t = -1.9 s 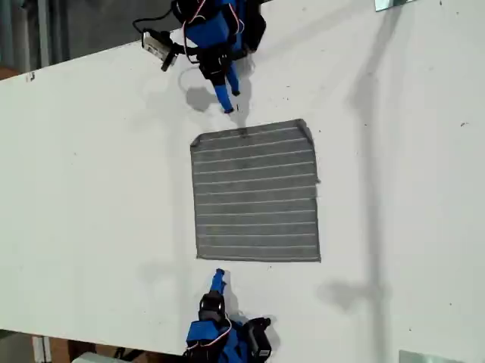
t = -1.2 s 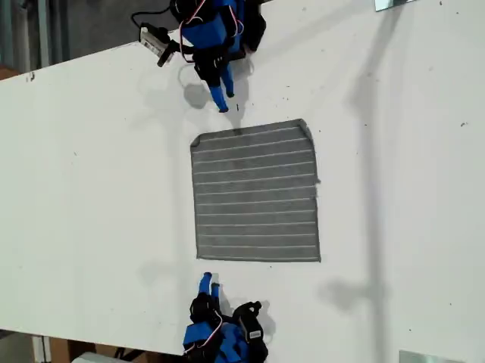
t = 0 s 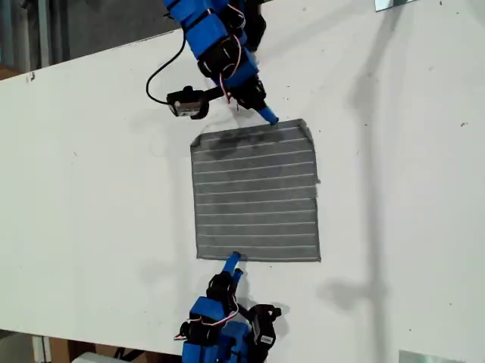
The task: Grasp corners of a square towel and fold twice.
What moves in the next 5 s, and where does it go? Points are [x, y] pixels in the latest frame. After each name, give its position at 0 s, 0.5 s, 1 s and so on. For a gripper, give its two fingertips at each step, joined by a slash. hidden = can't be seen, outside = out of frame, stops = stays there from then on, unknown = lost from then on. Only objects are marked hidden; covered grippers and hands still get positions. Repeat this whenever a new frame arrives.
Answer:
gray striped towel: [255, 193] [255, 193] [255, 193] [255, 192] [255, 192] [256, 193] [256, 194] [257, 194] [258, 194] [254, 194] [240, 192]
robot's left gripper: [238, 264]/[238, 253] [241, 262]/[242, 251] [240, 262]/[241, 252] [244, 264]/[244, 253] [273, 247]/[279, 237] [293, 247]/[300, 236] [306, 263]/[313, 252] [316, 251]/[323, 241] [320, 244]/[320, 243] [308, 249]/[309, 248] [270, 243]/[270, 242]
robot's right gripper: [264, 103]/[257, 83] [297, 115]/[284, 96] [298, 126]/[287, 108] [299, 131]/[298, 130] [299, 130]/[298, 130] [299, 138]/[299, 137] [299, 137]/[298, 137] [299, 136]/[298, 136] [300, 137]/[300, 137] [296, 135]/[296, 134] [264, 146]/[264, 145]

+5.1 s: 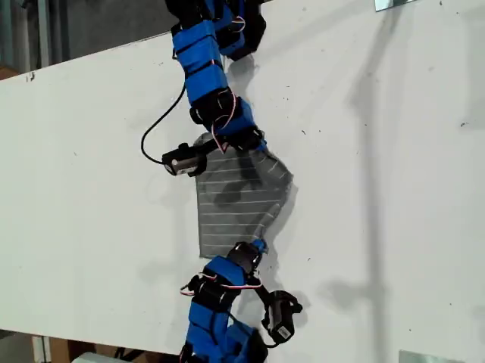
gray striped towel: [239, 192] [227, 198] [220, 198] [217, 190] [218, 188] [218, 187] [218, 188] [218, 188] [215, 181] [212, 168] [205, 182]
robot's left gripper: [261, 243]/[261, 243] [221, 259]/[221, 259] [207, 257]/[207, 257] [202, 247]/[202, 247] [211, 247]/[212, 247] [218, 251]/[218, 251] [216, 258]/[220, 246] [216, 264]/[219, 247] [220, 275]/[221, 257] stops
robot's right gripper: [258, 146]/[257, 146] [220, 148]/[220, 148] [204, 146]/[204, 146] [198, 136]/[198, 136] [212, 128]/[211, 127] [222, 125]/[222, 124] [221, 120]/[208, 96] [214, 113]/[204, 87] [217, 125]/[214, 120] [206, 117]/[206, 116] [186, 152]/[186, 151]

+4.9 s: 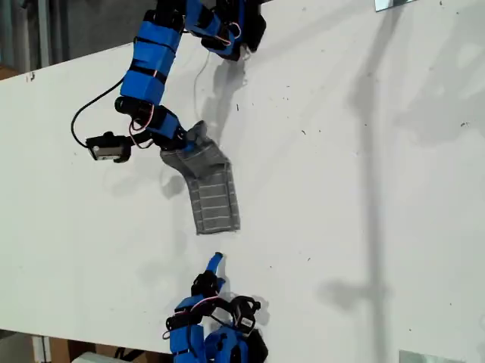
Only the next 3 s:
gray striped towel: [205, 179] [206, 196] [220, 202] stops
robot's left gripper: [220, 274]/[221, 256] [220, 274]/[221, 256] [220, 274]/[221, 256] [220, 275]/[221, 256] [229, 284]/[227, 269] [237, 279]/[234, 268] [241, 278]/[245, 271]
robot's right gripper: [189, 147]/[189, 146] [185, 182]/[183, 179] [181, 182]/[171, 164] [224, 133]/[218, 105] [248, 104]/[250, 87] [252, 91]/[255, 76] [245, 93]/[249, 78]

